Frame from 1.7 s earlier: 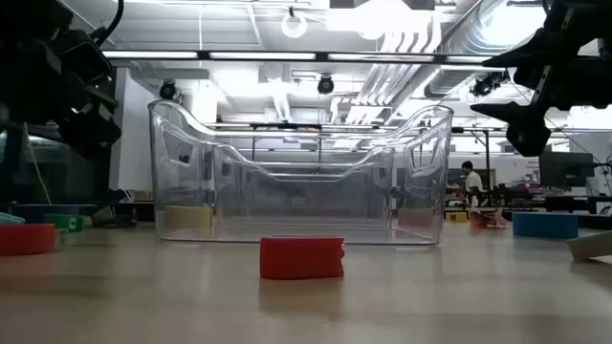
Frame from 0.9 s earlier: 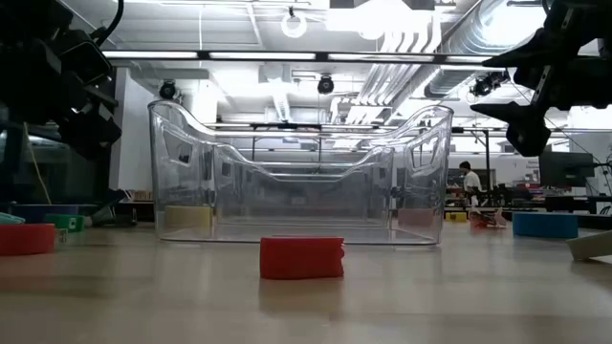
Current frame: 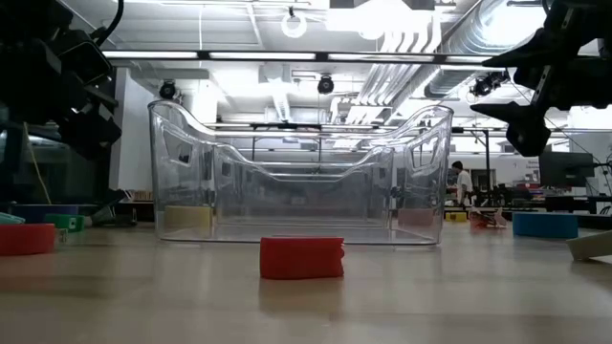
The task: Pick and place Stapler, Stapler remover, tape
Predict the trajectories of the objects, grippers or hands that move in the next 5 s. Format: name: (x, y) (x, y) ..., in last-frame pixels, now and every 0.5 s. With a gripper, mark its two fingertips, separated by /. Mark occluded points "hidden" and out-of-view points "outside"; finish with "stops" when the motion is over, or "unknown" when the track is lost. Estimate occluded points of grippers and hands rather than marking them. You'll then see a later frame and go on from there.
robot's right gripper: (483, 67)/(472, 107) (483, 67)/(472, 107) (483, 67)/(472, 107) (483, 67)/(472, 106) (483, 67)/(472, 106) (482, 66)/(473, 107) (478, 88)/(483, 116) (441, 126)/(441, 135) (428, 181)/(423, 178) (423, 214)/(419, 208) (422, 226)/(419, 221)

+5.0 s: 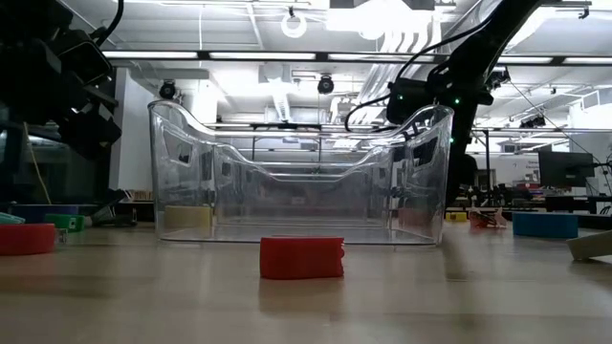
red tape roll: (415, 217) (403, 186) (384, 173) (362, 171) (339, 170) (317, 211) (306, 212) stops
robot's right gripper: (422, 226)/(419, 221) (418, 208)/(419, 208) (372, 144)/(373, 144) (332, 159)/(335, 159) (322, 171)/(327, 172) (318, 159)/(332, 164) (378, 138)/(392, 137) (410, 168)/(427, 165) (427, 194)/(450, 195) (435, 196)/(457, 198) (438, 196)/(460, 198)

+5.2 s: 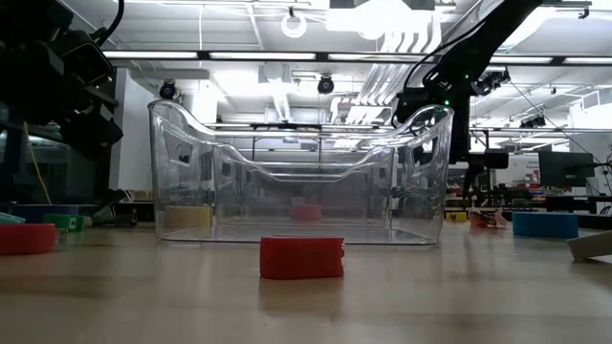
small yellow stapler: (456, 217) (456, 217) (456, 217) (456, 217) (456, 217) (456, 217) (447, 215) (422, 186) (385, 138) (359, 151) (344, 176)
robot's right gripper: (438, 197)/(460, 200) (437, 205)/(463, 209) (439, 211)/(466, 214) (439, 220)/(466, 223) (443, 220)/(467, 222) (449, 220)/(461, 221) (445, 221)/(450, 221) (423, 189)/(428, 190) (371, 133)/(374, 136) (334, 142)/(335, 144) (330, 180)/(332, 182)

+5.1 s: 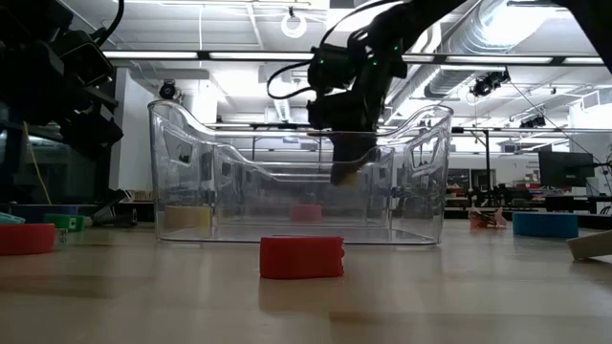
small yellow stapler: (345, 178) (354, 205) (354, 217) stops
small red stapler: (480, 221) (480, 221) (480, 221) (480, 221) (480, 221) (480, 221) (480, 221) (480, 221) (474, 220) (461, 211) (409, 168)
pink staple remover: (488, 218) (488, 218) (488, 218) (488, 218) (488, 218) (488, 218) (488, 218) (488, 218) (488, 218) (493, 218) (508, 219)
robot's right gripper: (330, 183)/(333, 186) (342, 190)/(348, 192) (342, 158)/(355, 163) (425, 154)/(444, 148) (470, 194)/(495, 189) (460, 215)/(489, 215) (456, 220)/(485, 220) (455, 230)/(482, 230) (461, 232)/(474, 231) (459, 226)/(465, 226) (411, 166)/(415, 167)

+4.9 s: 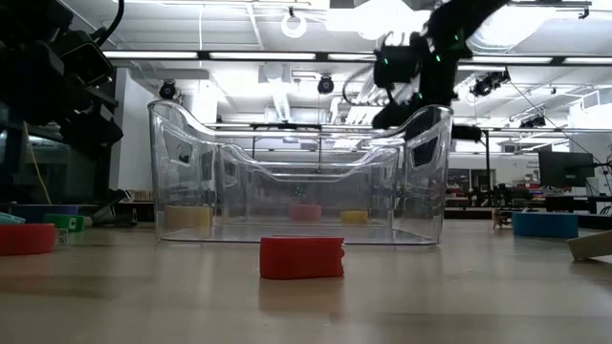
small red stapler: (417, 176) (376, 138) (356, 158) (351, 207) (349, 218) stops
robot's right gripper: (417, 179)/(422, 179) (367, 131)/(370, 133) (340, 160)/(343, 162) (336, 172)/(345, 177) (347, 141)/(362, 147) (434, 163)/(456, 165) (476, 205)/(516, 205) (478, 226)/(524, 230) (471, 225)/(515, 230) (481, 231)/(514, 234) (486, 233)/(503, 234)

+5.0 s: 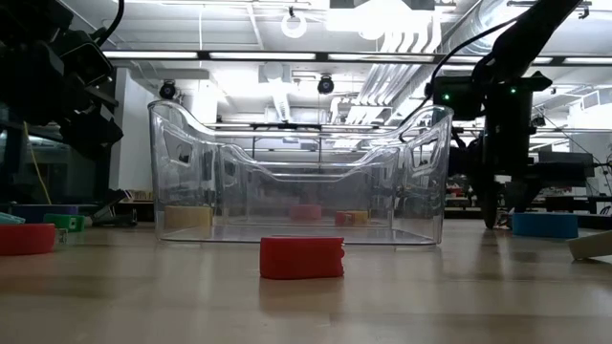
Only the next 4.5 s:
pink staple remover: (506, 219) (504, 219) (470, 176) (430, 129) (386, 108) (367, 139) (377, 175) (387, 210) stops
robot's right gripper: (486, 233)/(503, 234) (488, 233)/(500, 234) (460, 201)/(470, 203) (411, 122)/(416, 128) (376, 104)/(377, 112) (357, 148)/(359, 155) (358, 177)/(359, 182) (360, 168)/(362, 180) (417, 120)/(422, 126) (474, 151)/(479, 156)

